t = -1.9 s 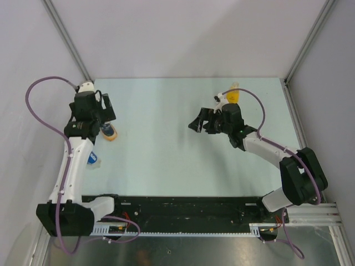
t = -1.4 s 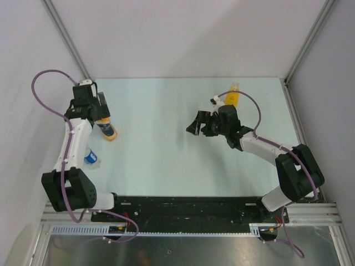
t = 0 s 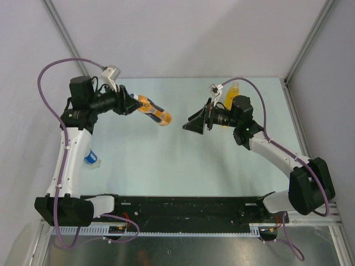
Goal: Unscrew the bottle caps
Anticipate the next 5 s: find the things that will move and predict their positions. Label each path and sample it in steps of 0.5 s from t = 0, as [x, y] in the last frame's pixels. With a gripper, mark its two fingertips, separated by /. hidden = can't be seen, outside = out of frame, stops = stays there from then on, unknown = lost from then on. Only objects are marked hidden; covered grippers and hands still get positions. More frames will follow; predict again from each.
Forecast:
orange bottle with dark blue label: [152, 110] [175, 127] [180, 137] [181, 138] [184, 132] [202, 106] [206, 101] [208, 98] [207, 98] [199, 106] [188, 114]
white bottle cap with blue top: [133, 97] [157, 108] [176, 112] [178, 113] [183, 105] [215, 78] [222, 73] [225, 70] [225, 70] [214, 80] [200, 90]
robot's left gripper: [137, 101]/[143, 104] [162, 113]/[164, 117] [176, 119]/[178, 123] [178, 120]/[180, 124] [165, 107]/[175, 119] [167, 108]/[176, 119] [187, 110]/[193, 123] [197, 112]/[202, 124] [198, 114]/[201, 123] [188, 121]/[194, 130] [176, 130]/[184, 137]
robot's right gripper: [183, 126]/[189, 119] [183, 129]/[186, 120] [177, 140]/[178, 128] [176, 137]/[176, 130] [178, 128]/[180, 123] [199, 100]/[203, 96] [204, 92]/[206, 90] [206, 90]/[207, 88] [206, 91]/[207, 88] [208, 93]/[211, 90] [209, 95]/[216, 95]

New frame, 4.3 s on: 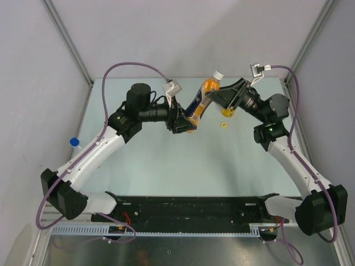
orange bottle with dark blue label: [202, 103] [191, 113] [185, 117] [184, 120] [184, 121] [184, 121] [185, 121] [185, 121] [189, 121] [197, 123] [201, 132]
white bottle cap with blue top: [218, 75] [205, 89] [195, 94] [193, 100] [193, 103] [193, 103] [195, 103] [196, 103] [200, 102] [207, 102] [211, 108]
robot's left gripper: [192, 118]/[197, 127] [180, 129]/[187, 137] [172, 133]/[182, 140] [168, 136]/[181, 143] [168, 137]/[180, 144] [168, 137]/[180, 144] [169, 138]/[181, 145] [169, 137]/[182, 145] [171, 137]/[183, 144] [182, 136]/[194, 145] [194, 145]/[201, 157]
robot's right gripper: [207, 92]/[209, 90] [209, 95]/[216, 93] [201, 94]/[211, 97] [191, 98]/[203, 102] [190, 99]/[199, 103] [190, 99]/[196, 103] [191, 98]/[196, 102] [192, 98]/[196, 101] [194, 97]/[197, 99] [203, 94]/[205, 93] [207, 108]/[206, 102]

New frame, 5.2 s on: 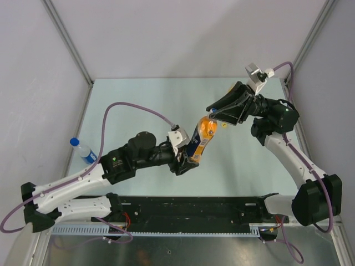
orange bottle with dark blue label: [201, 138] [201, 138] [200, 130] [199, 124] [196, 119] [193, 118] [193, 120] [194, 120] [196, 120] [201, 126] [202, 138]
white bottle cap with blue top: [213, 112] [214, 111] [212, 105] [211, 100] [208, 99] [205, 101] [205, 103] [206, 102] [208, 101] [213, 103] [217, 111]
robot's left gripper: [193, 150]/[199, 164] [193, 150]/[198, 163] [191, 142]/[198, 155] [185, 138]/[195, 149] [180, 135]/[191, 145] [175, 133]/[186, 142] [175, 135]/[187, 143] [176, 135]/[187, 143] [180, 135]/[192, 144] [188, 140]/[196, 152] [195, 151]/[199, 165]
robot's right gripper: [210, 113]/[207, 108] [213, 112]/[210, 107] [222, 108]/[215, 95] [222, 93]/[222, 85] [219, 87]/[226, 91] [205, 94]/[215, 98] [204, 98]/[209, 99] [204, 98]/[207, 99] [206, 96]/[208, 96] [211, 100]/[212, 97] [215, 113]/[214, 107]

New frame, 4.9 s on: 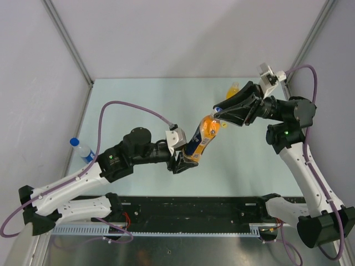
orange bottle with dark blue label: [202, 138] [201, 139] [197, 139] [195, 138] [194, 137] [193, 136] [196, 133] [204, 127] [212, 123] [216, 123] [218, 125]
white bottle cap with blue top: [217, 111] [217, 118] [218, 145] [226, 172] [227, 177] [231, 178] [238, 180] [248, 179] [255, 177] [261, 175] [266, 173]
robot's left gripper: [195, 150]/[199, 164] [195, 151]/[198, 165] [189, 150]/[193, 163] [187, 148]/[192, 161] [187, 148]/[192, 161] [184, 143]/[194, 163] [177, 135]/[191, 153] [173, 132]/[188, 148] stops
robot's right gripper: [215, 112]/[214, 106] [214, 114]/[213, 107] [213, 114]/[211, 96] [210, 114]/[209, 97] [201, 117]/[201, 107] [200, 114]/[200, 110] [200, 111]/[202, 107] [212, 105]/[216, 103] [218, 103]/[224, 101] [217, 105]/[223, 104] [219, 110]/[225, 109]

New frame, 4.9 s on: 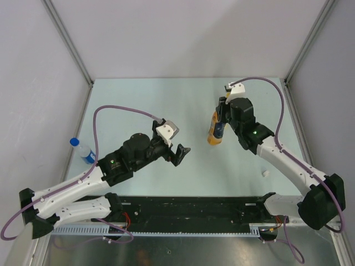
robot's left gripper: [175, 132]/[190, 148] [175, 132]/[190, 148] [176, 133]/[191, 149] [175, 134]/[191, 149] [176, 134]/[191, 150] [176, 134]/[192, 150] [170, 127]/[188, 140] [146, 117]/[168, 123] [98, 123]/[121, 116] [77, 143]/[97, 130] [65, 154]/[83, 139]
robot's right gripper: [218, 108]/[224, 107] [224, 109]/[230, 109] [224, 108]/[230, 107] [221, 114]/[227, 113] [217, 114]/[232, 112] [216, 109]/[238, 105] [211, 115]/[231, 109] [204, 116]/[223, 109] [198, 120]/[216, 113] stops

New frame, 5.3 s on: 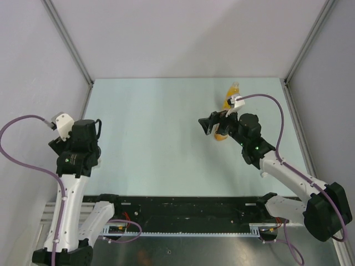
clear Pepsi bottle with blue cap: [87, 154] [87, 154] [88, 151] [103, 144] [136, 140] [160, 141] [181, 142] [182, 141] [185, 133] [201, 109] [204, 104]
robot's left gripper: [65, 152]/[82, 139] [66, 151]/[81, 140] [73, 146]/[82, 140] [88, 138]/[98, 134] [128, 129]/[136, 129] [161, 123]/[167, 127] [176, 126]/[180, 133] [175, 120]/[181, 133] [149, 107]/[165, 121] [162, 112]/[175, 125] [188, 111]/[195, 126]
robot's right gripper: [200, 119]/[216, 114] [201, 119]/[216, 114] [202, 118]/[217, 114] [199, 116]/[214, 111] [189, 120]/[198, 111] [177, 141]/[181, 130] [176, 148]/[177, 136] [175, 148]/[174, 142] [177, 137]/[178, 132] [193, 110]/[196, 106] [195, 104]/[197, 101]

